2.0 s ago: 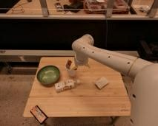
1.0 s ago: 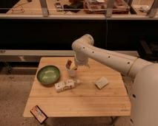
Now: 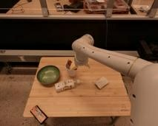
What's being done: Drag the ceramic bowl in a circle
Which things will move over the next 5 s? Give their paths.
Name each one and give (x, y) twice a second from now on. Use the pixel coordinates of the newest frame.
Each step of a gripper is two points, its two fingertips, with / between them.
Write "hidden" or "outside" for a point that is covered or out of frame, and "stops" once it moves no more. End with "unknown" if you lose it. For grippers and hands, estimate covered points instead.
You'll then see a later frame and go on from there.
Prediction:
green ceramic bowl: (49, 75) (49, 75) (49, 75) (49, 75) (49, 75) (49, 75) (49, 75) (48, 75) (48, 75) (53, 80) (61, 83)
white plastic bottle: (67, 85) (67, 85) (67, 85) (67, 85) (67, 85) (67, 85) (67, 85) (67, 85) (67, 85) (67, 87) (75, 91)
robot's right gripper: (87, 68)/(71, 71) (87, 67)/(71, 71) (72, 62)/(55, 62) (71, 63)/(54, 63) (62, 71)/(45, 71) (60, 78)/(43, 79) (62, 79)/(46, 79) (61, 78)/(48, 77) (58, 76)/(55, 76) (63, 78)/(63, 78) (73, 80)/(72, 80)

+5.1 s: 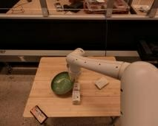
green ceramic bowl: (62, 83) (60, 92) (51, 97) (43, 92) (45, 84) (55, 81) (63, 83) (60, 89) (50, 95) (44, 93) (44, 86)
robot's right gripper: (74, 80)/(73, 80) (71, 87)/(70, 87) (62, 90)/(61, 90) (54, 86)/(53, 86) (56, 80)/(55, 80) (67, 77)/(67, 77) (75, 80)/(74, 80) (72, 84)/(71, 84) (61, 89)/(60, 89) (53, 86)/(52, 86) (55, 81)/(54, 81)

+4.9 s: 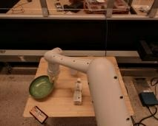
green ceramic bowl: (41, 87) (52, 79) (58, 83) (57, 91) (50, 95) (42, 93) (43, 86) (53, 79) (64, 78) (66, 87) (59, 95)
white paper cup: (74, 69) (74, 69) (74, 69) (74, 69) (74, 69) (74, 69) (74, 69) (75, 68) (76, 68) stops
robot's right gripper: (53, 82)/(52, 82) (63, 76)/(62, 76) (70, 79)/(69, 79) (69, 85)/(68, 85) (62, 88)/(61, 89) (52, 87)/(51, 87) (53, 81)/(52, 81) (65, 76)/(65, 76) (75, 77)/(74, 77) (77, 83)/(76, 83) (71, 88)/(70, 88)

